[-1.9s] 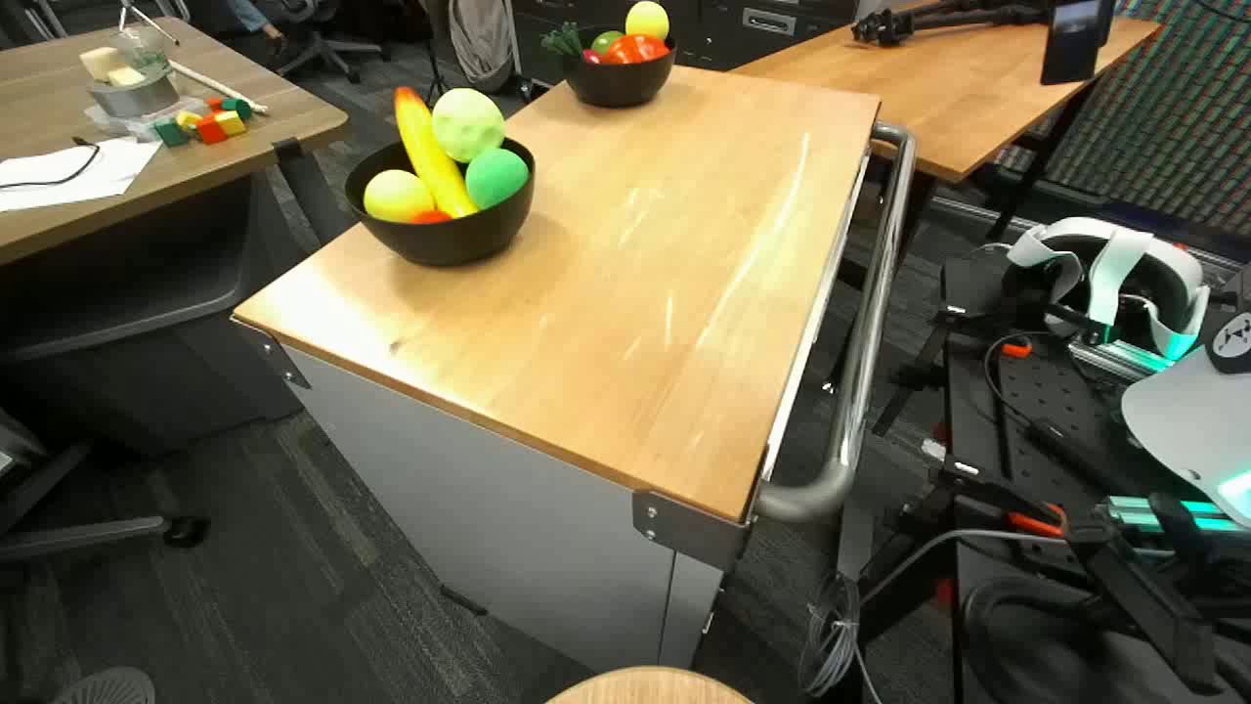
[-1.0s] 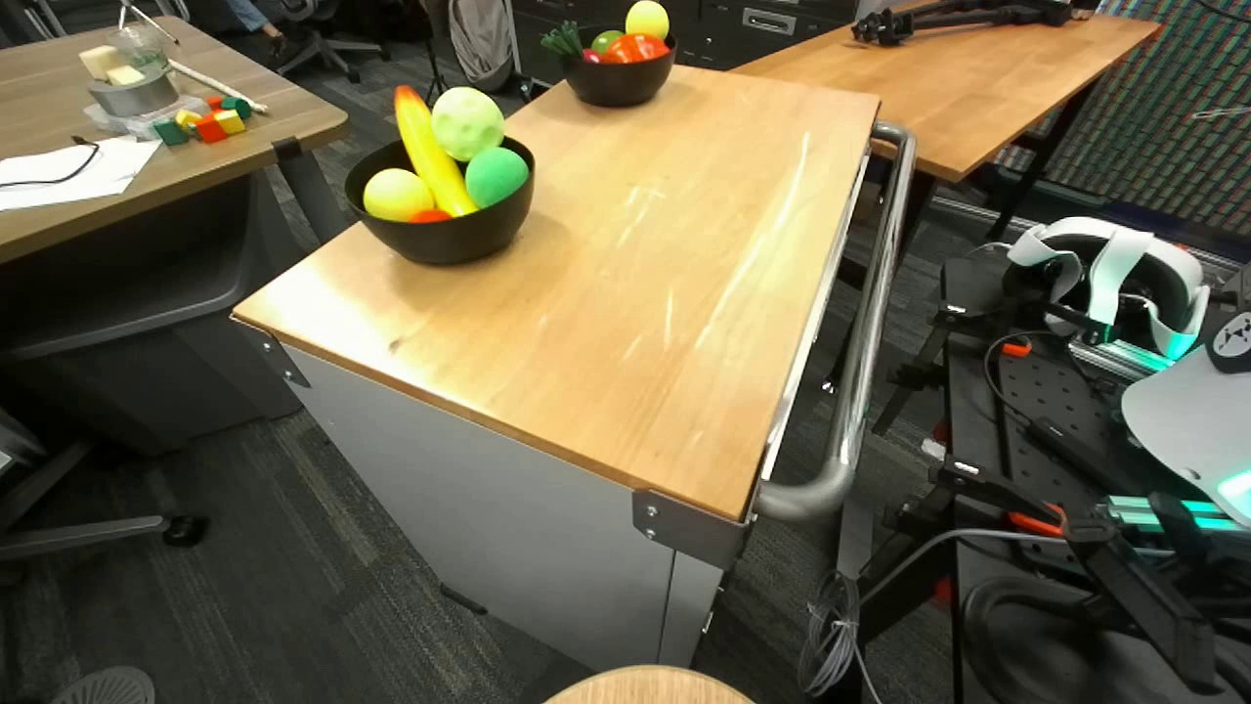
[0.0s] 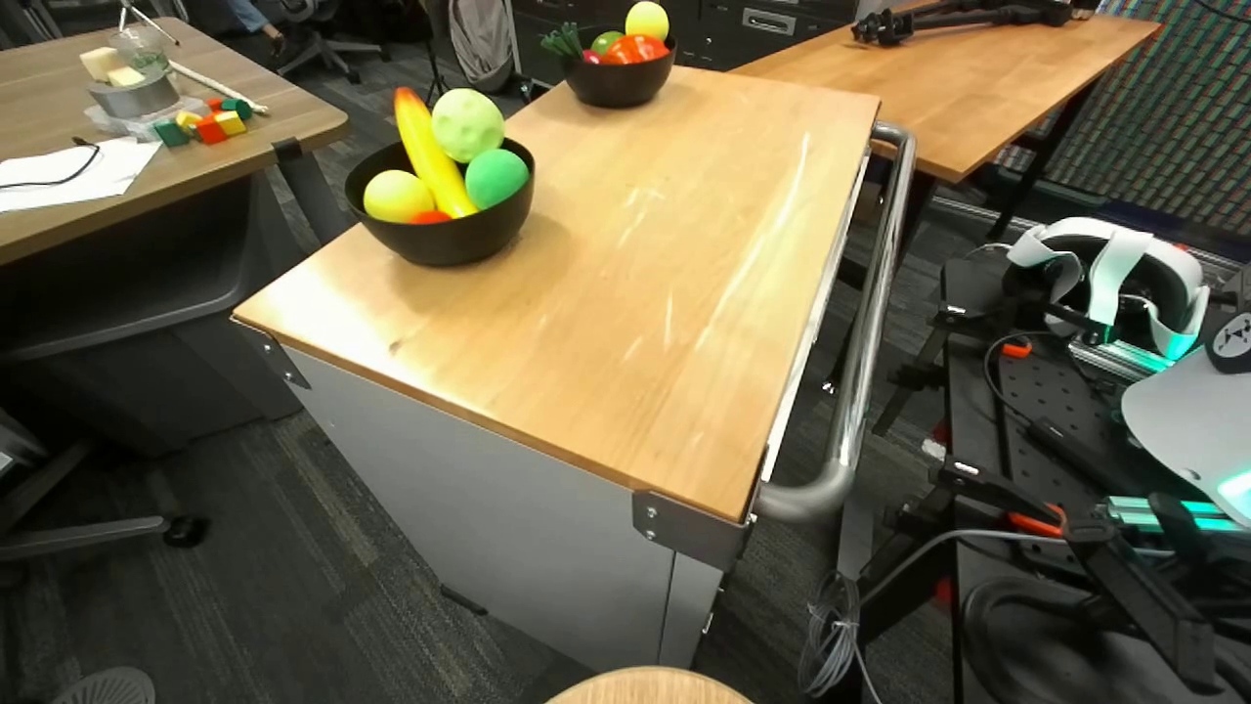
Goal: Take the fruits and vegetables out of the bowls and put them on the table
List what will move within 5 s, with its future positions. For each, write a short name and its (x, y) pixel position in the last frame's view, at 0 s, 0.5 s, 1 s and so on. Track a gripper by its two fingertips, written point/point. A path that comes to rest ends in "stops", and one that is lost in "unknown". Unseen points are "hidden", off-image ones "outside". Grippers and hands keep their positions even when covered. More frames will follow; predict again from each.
red radish with green leaves: (579, 53) (579, 53) (579, 53) (579, 53) (579, 53) (579, 53) (578, 53) (577, 53) (567, 44) (554, 32) (577, 86)
gripper: outside outside outside outside (610, 30)/(543, 34) (592, 30)/(532, 33) (567, 52)/(545, 52) (563, 41)/(559, 41) outside outside (575, 43)/(571, 43)

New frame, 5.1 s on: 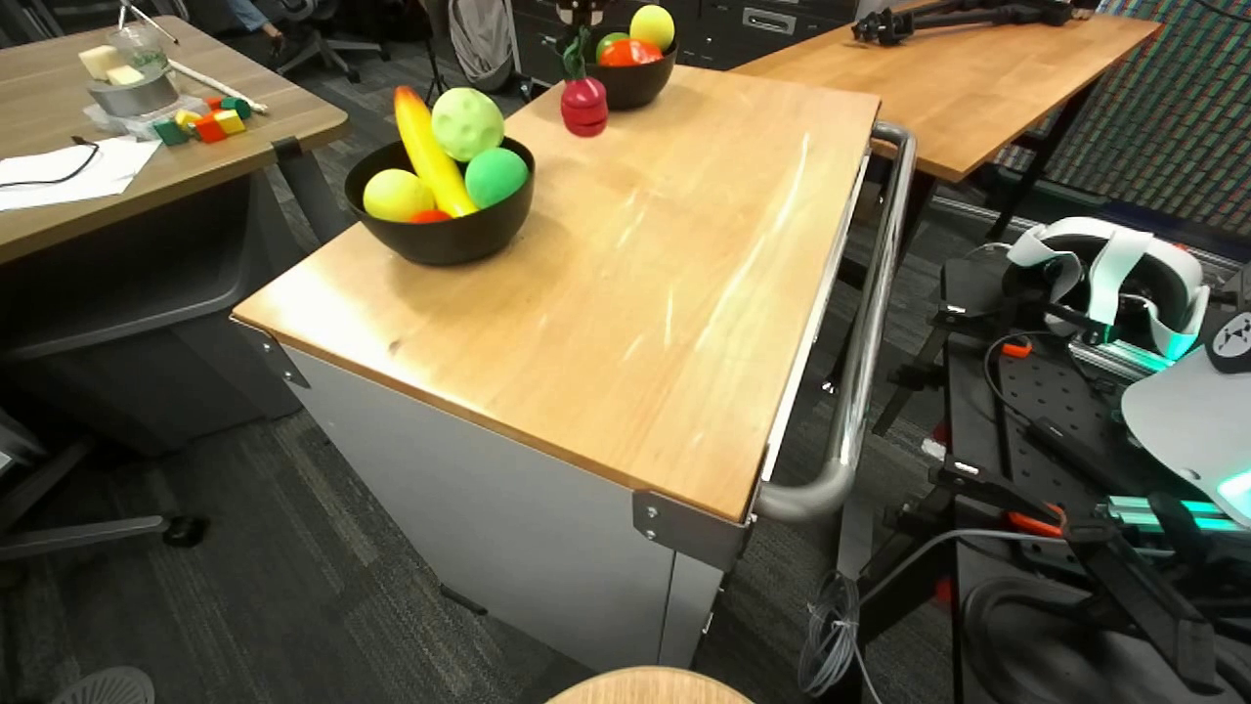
red radish with green leaves: (581, 94) (591, 123) stops
yellow lemon: (651, 29) (651, 29) (651, 29) (651, 29) (651, 29) (651, 29) (645, 23) (635, 14) hidden (637, 61) (657, 78)
gripper: (579, 51)/(575, 51) (612, 60)/(573, 61) outside outside (676, 1)/outside (679, 26)/(616, 27) (672, 34)/(627, 37) outside outside (650, 52)/(608, 52) (687, 109)/(649, 113)

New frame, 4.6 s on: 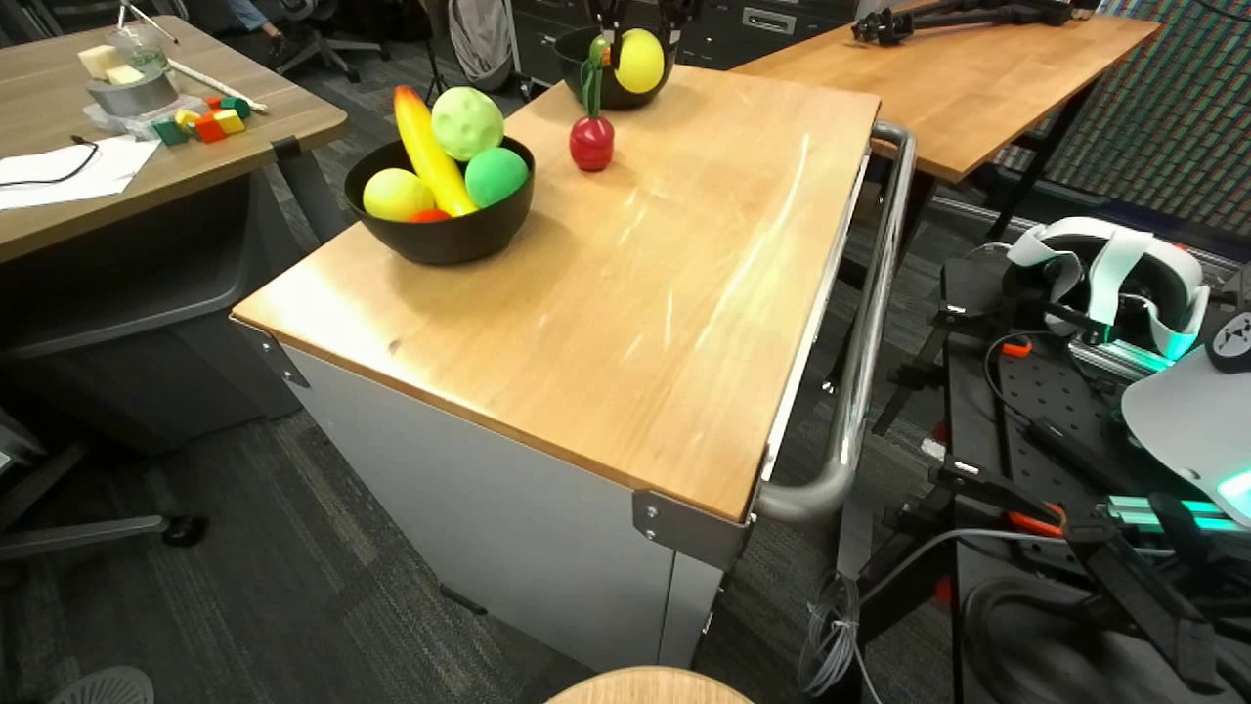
yellow lemon: (637, 61) (662, 82) (686, 104) (677, 108) stops
gripper: (659, 68)/(619, 70) (690, 112)/(652, 115) (713, 78)/(657, 78) outside outside (669, 10)/outside (673, 26)/(608, 9) (664, 27)/(601, 11) (644, 49)/(582, 36) (652, 81)/(593, 78) (655, 72)/(599, 68)

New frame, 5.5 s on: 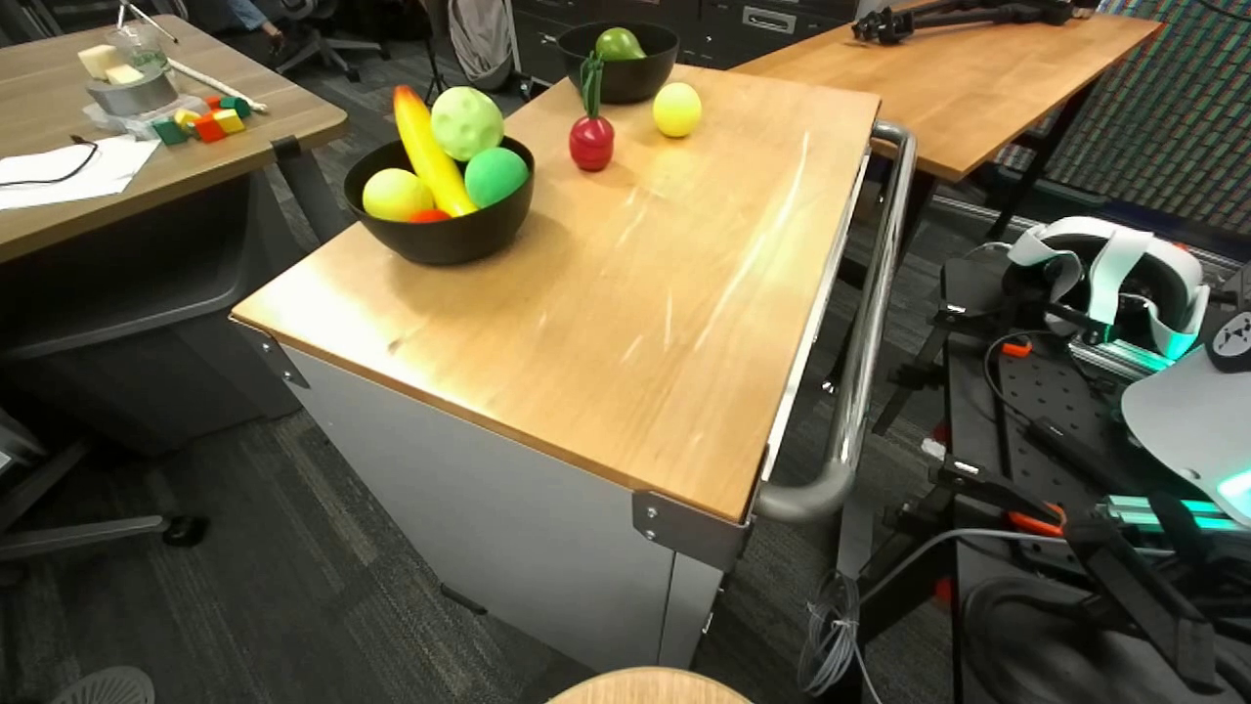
red bell pepper: hidden (717, 2) (743, 26) (747, 51) (748, 76) stops
gripper: outside outside (775, 30)/(713, 27) (781, 56)/(720, 54) (779, 74)/(715, 73) (745, 15)/outside outside outside outside outside (644, 19)/(582, 10)

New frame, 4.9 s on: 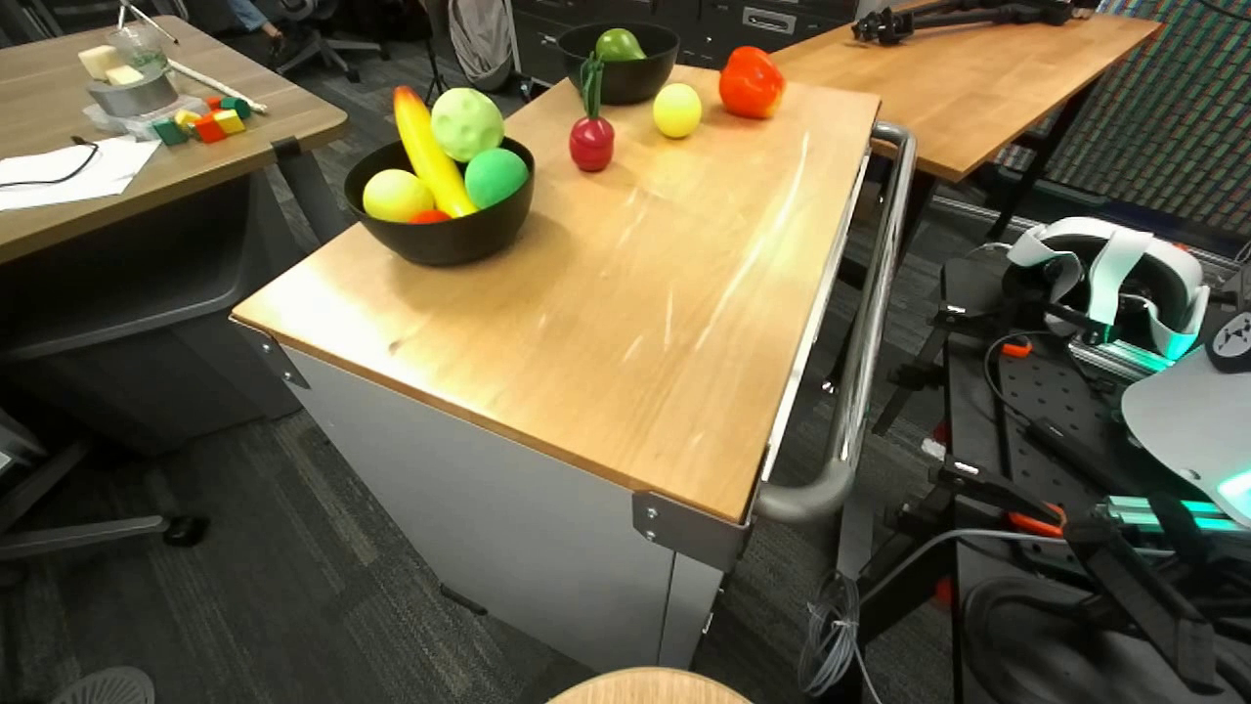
gripper: (650, 11)/(587, 2) (637, 47)/(578, 42) (632, 56)/(579, 53) (613, 51)/(579, 47) (606, 35)/(594, 33) (646, 39)/(600, 36) (646, 35)/(589, 34) (639, 63)/(589, 64) (628, 64)/(587, 65) outside outside

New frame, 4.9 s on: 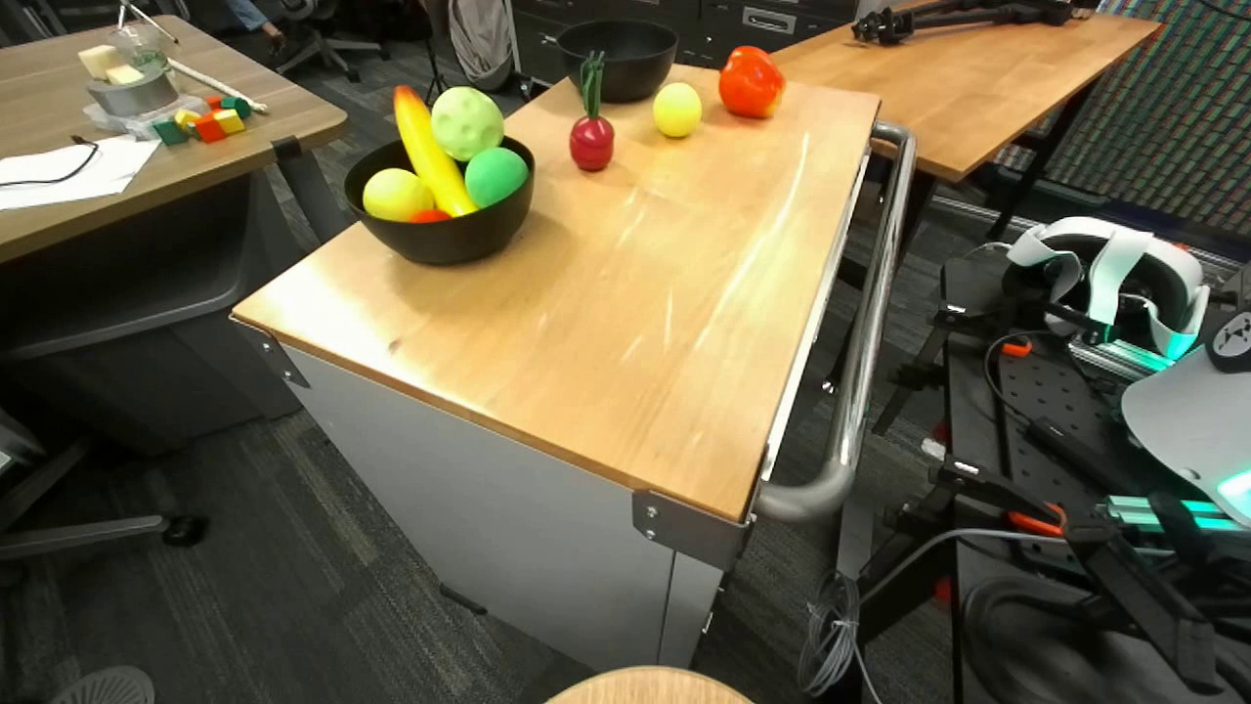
green avocado: hidden (628, 55) (636, 97) (632, 118) stops
gripper: outside (629, 57)/(583, 56) (644, 116)/(602, 122) (650, 100)/(592, 107) (615, 10)/(553, 11) (596, 7)/(533, 6) (560, 41)/(494, 40) (508, 72)/(438, 78) (506, 104)/(438, 117) (507, 125)/(447, 140) (496, 139)/(460, 149)

